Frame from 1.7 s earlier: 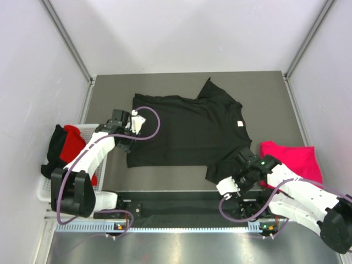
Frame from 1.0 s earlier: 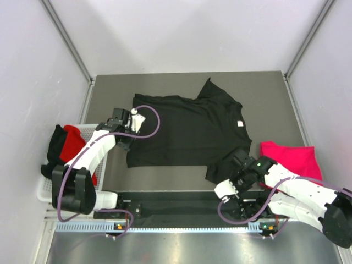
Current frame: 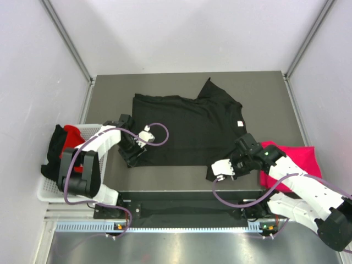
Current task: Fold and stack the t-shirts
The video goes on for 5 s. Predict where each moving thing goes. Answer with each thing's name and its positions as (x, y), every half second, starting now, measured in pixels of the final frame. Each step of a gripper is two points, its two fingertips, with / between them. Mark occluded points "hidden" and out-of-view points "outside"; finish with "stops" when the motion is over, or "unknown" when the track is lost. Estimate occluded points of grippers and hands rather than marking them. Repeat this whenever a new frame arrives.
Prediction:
black t-shirt: (192, 131) (192, 131) (192, 129) (191, 128) (191, 126) (191, 124) (191, 122) (191, 120) stops
robot's left gripper: (130, 160)/(134, 166) (130, 164)/(133, 167) (130, 164)/(130, 164) (129, 163)/(129, 163) (130, 158)/(130, 158) (134, 152)/(134, 152) (136, 139)/(136, 139) (135, 133)/(135, 133) (135, 127)/(135, 127) (134, 127)/(134, 127) (131, 128)/(131, 128)
robot's right gripper: (232, 170)/(232, 170) (232, 169)/(232, 169) (237, 162)/(237, 162) (242, 153)/(242, 153) (243, 139)/(243, 139) (238, 124)/(238, 124) (235, 114)/(235, 114) (237, 110)/(237, 110) (235, 109)/(235, 109) (234, 108)/(234, 108) (233, 105)/(233, 105)

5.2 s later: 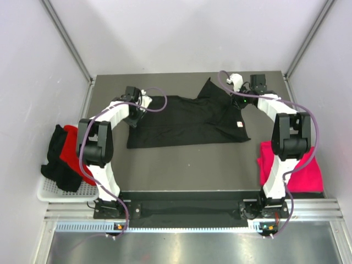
robot's left gripper: (130, 124)/(134, 126) (133, 118)/(137, 120) (140, 135)/(141, 136) (140, 136)/(140, 136) (139, 135)/(139, 136) (138, 131)/(141, 132) (140, 141)/(142, 142) stops
robot's right gripper: (232, 104)/(233, 103) (228, 109)/(231, 107) (219, 127)/(220, 125) (217, 124)/(218, 123) (207, 108)/(209, 106) (237, 117)/(240, 113) (246, 136)/(248, 133) (245, 139)/(246, 138) (248, 137)/(248, 137) (249, 137)/(250, 136) (228, 115)/(229, 113)

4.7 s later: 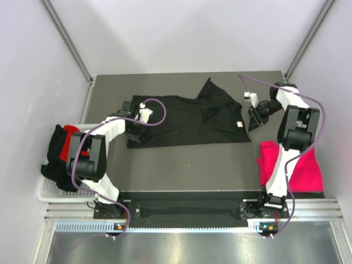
robot's left gripper: (138, 140)/(141, 141) (139, 139)/(141, 141) (139, 140)/(141, 141) (138, 138)/(141, 139) (138, 138)/(140, 139) (137, 140)/(140, 141) (133, 133)/(137, 135) (130, 148)/(134, 152) (130, 148)/(134, 152) (131, 147)/(131, 148) (127, 148)/(127, 148)
robot's right gripper: (248, 131)/(250, 130) (218, 112)/(219, 110) (211, 111)/(212, 109) (218, 103)/(221, 100) (213, 125)/(215, 123) (207, 114)/(208, 112) (210, 109)/(212, 106) (234, 138)/(237, 134) (246, 140)/(249, 136) (248, 140)/(248, 140) (252, 147)/(252, 147)

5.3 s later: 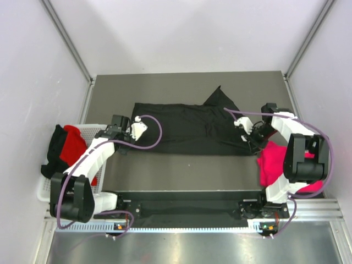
robot's left gripper: (125, 150)/(125, 150) (121, 153)/(123, 155) (124, 133)/(129, 136) (128, 129)/(132, 131) (128, 130)/(133, 132) (129, 133)/(133, 135) stops
robot's right gripper: (253, 153)/(253, 153) (254, 158)/(255, 156) (247, 123)/(248, 121) (226, 90)/(228, 87) (224, 89)/(225, 86) (221, 92)/(223, 88) (219, 91)/(219, 90) (219, 95)/(219, 94) (220, 97)/(221, 93) (216, 99)/(216, 95) (217, 94)/(217, 92)

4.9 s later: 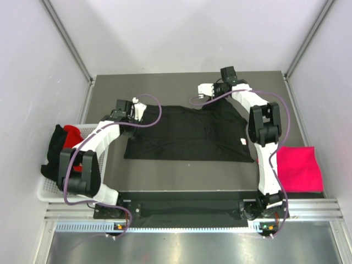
robot's left gripper: (129, 133)/(133, 135) (130, 131)/(134, 133) (130, 131)/(134, 133) (130, 131)/(134, 133) (130, 131)/(134, 133) (129, 131)/(133, 133) (129, 123)/(134, 126) (130, 100)/(136, 101) (135, 105)/(140, 106) (137, 106)/(139, 106) (137, 107)/(137, 107)
robot's right gripper: (217, 93)/(217, 92) (219, 96)/(218, 92) (218, 93)/(217, 89) (217, 95)/(217, 91) (216, 95)/(216, 95) (216, 94)/(216, 94) (220, 84)/(220, 84) (220, 91)/(220, 91) (220, 91)/(220, 91) (220, 91)/(220, 91) (224, 93)/(224, 93)

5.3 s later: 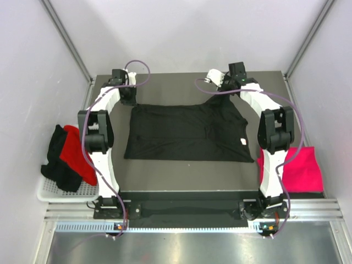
black t-shirt: (192, 131) (191, 131) (191, 132) (191, 136) (190, 140) stops
robot's left gripper: (136, 105)/(136, 105) (134, 103)/(134, 103) (132, 107)/(132, 107) (130, 112)/(130, 112) (132, 128)/(132, 128) (131, 130)/(131, 130) (124, 126)/(129, 128) (133, 129)/(135, 129) (135, 135)/(136, 136) stops
robot's right gripper: (228, 88)/(228, 88) (234, 89)/(234, 89) (238, 100)/(238, 100) (238, 116)/(238, 116) (241, 129)/(241, 129) (240, 134)/(240, 134) (239, 142)/(239, 142) (238, 141)/(238, 141) (237, 140)/(237, 140) (233, 143)/(234, 142) (236, 129)/(238, 128)

